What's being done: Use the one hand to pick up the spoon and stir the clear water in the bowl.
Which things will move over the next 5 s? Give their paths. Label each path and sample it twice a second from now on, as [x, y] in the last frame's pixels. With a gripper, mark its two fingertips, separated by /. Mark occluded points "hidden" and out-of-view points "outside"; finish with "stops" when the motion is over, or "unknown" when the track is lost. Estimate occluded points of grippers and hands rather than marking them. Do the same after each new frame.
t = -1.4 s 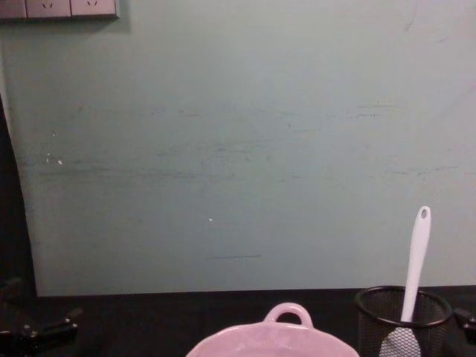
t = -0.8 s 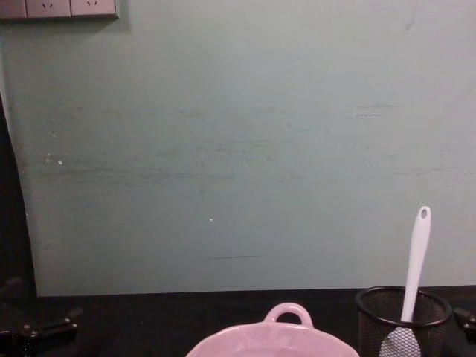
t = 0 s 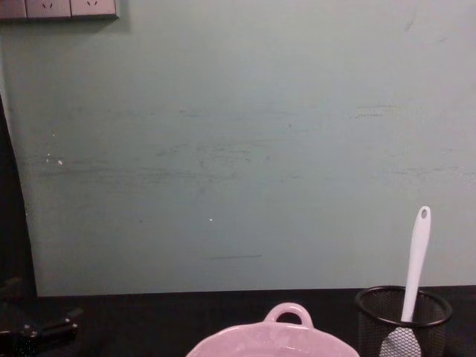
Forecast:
white silicone spatula: [409, 302] [409, 302] [409, 302] [409, 302] [409, 302] [409, 301] [404, 299] [409, 246] [389, 153] [302, 214] [277, 300]
robot's right gripper: outside outside [441, 217]/outside [402, 221]/[437, 248] [395, 223]/[429, 249] [401, 227]/[423, 244] [412, 234]/[418, 239] [421, 189]/[426, 191] [400, 73]/[405, 73] [294, 132]/[299, 132] [274, 241]/[279, 238]

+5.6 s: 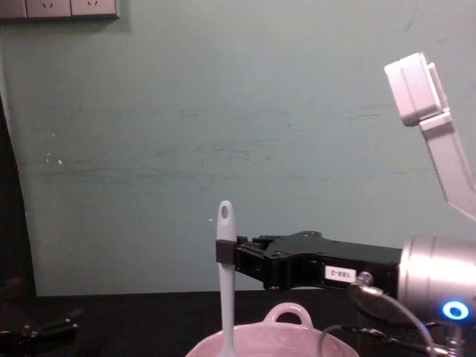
white silicone spatula: [228, 318] [266, 290] [267, 292] [243, 315] [255, 272] [294, 286] [251, 295] [235, 301] [237, 307] [239, 312] [262, 309]
robot's right gripper: [221, 248]/[227, 245] [248, 220]/[254, 217] [294, 232]/[300, 229] [239, 235]/[246, 233] [254, 209]/[261, 206] [284, 220]/[290, 217] [233, 236]/[240, 233] [258, 213]/[264, 211] [301, 222]/[307, 219] [249, 242]/[256, 240] [246, 218]/[253, 215]

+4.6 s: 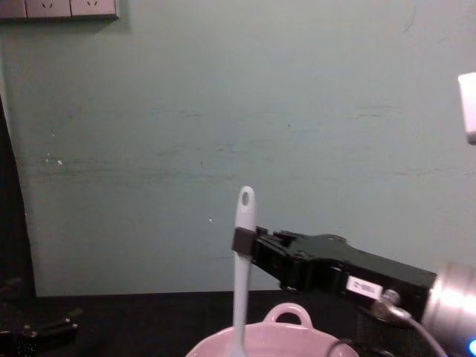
white silicone spatula: [239, 313] [268, 308] [296, 303] [282, 296] [259, 289] [291, 303] [243, 318] [254, 289] [292, 306] [247, 308] [267, 279]
robot's right gripper: [238, 237]/[245, 234] [259, 215]/[266, 213] [299, 227]/[305, 224] [241, 244]/[248, 242] [254, 223]/[261, 221] [294, 235]/[301, 232] [226, 247]/[234, 245] [253, 218]/[260, 216] [295, 231]/[301, 228] [231, 237]/[239, 234] [258, 211]/[265, 209]

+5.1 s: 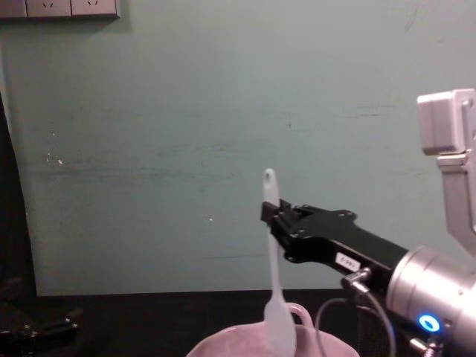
white silicone spatula: [275, 272] [265, 308] [265, 304] [272, 272] [302, 293] [342, 272] [383, 250] [423, 229] [418, 269] [415, 290] [415, 297]
robot's right gripper: [270, 208]/[277, 206] [279, 230]/[286, 228] [224, 244]/[231, 242] [265, 210]/[273, 207] [294, 227]/[301, 225] [328, 159]/[334, 161] [419, 99]/[423, 104] [439, 158]/[444, 162] [429, 208]/[433, 211] [427, 228]/[431, 231] [425, 231]/[430, 235]

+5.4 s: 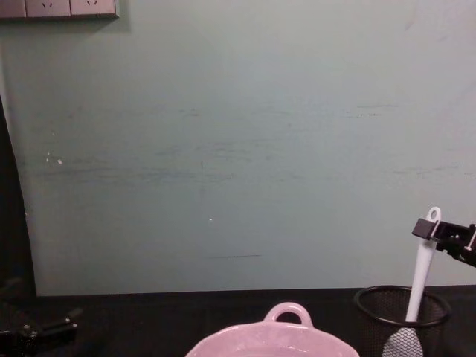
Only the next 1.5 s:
robot's right gripper: [420, 227]/[431, 236] [412, 221]/[437, 241] [421, 249]/[466, 245] [456, 249]/outside

